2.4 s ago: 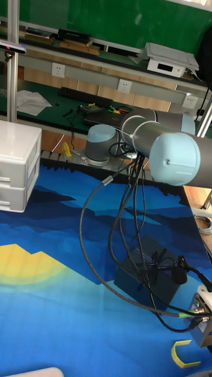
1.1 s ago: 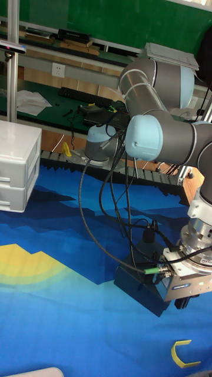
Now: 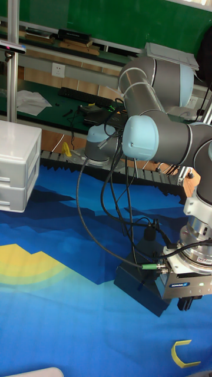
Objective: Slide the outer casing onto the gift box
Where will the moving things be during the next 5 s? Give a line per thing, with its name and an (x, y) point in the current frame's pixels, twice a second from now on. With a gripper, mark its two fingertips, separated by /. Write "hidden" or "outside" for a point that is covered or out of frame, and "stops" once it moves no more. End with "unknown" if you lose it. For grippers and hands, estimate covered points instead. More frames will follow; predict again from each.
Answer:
robot gripper: (181, 310)/(187, 310) (174, 293)/(179, 293) (166, 276)/(172, 276) (158, 261)/(163, 261) (149, 246)/(154, 246) (144, 238)/(149, 238) (144, 241)/(148, 240) (143, 243)/(148, 243) (147, 250)/(152, 250) (157, 265)/(162, 265) (167, 279)/(172, 279)

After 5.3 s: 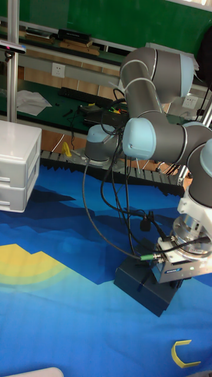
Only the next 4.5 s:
robot gripper: (173, 287)/(178, 288) (171, 290)/(176, 290) (169, 292)/(174, 292) (168, 294)/(172, 294) (174, 285)/(179, 284) (181, 275)/(185, 275) (169, 263)/(173, 263) (156, 250)/(161, 251) (137, 245)/(143, 245) (117, 241)/(122, 242)

